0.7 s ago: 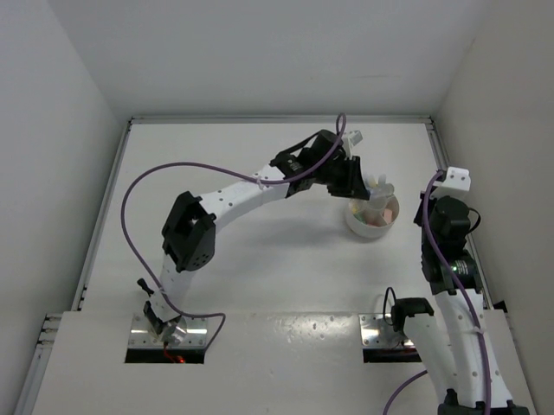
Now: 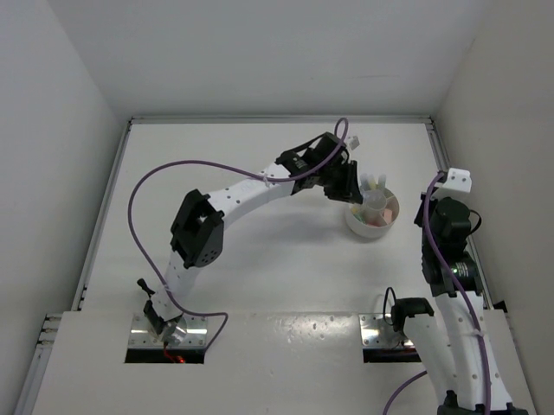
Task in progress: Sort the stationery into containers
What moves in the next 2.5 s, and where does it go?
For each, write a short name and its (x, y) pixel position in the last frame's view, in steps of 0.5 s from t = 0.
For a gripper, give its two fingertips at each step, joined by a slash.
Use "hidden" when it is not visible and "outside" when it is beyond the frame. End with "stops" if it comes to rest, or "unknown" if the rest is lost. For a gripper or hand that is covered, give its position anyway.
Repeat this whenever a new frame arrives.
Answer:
robot's left gripper: (354, 199)/(360, 199) (356, 200)/(361, 200) (356, 197)/(362, 198) (355, 195)/(361, 195) (355, 192)/(364, 193) (359, 189)/(359, 189)

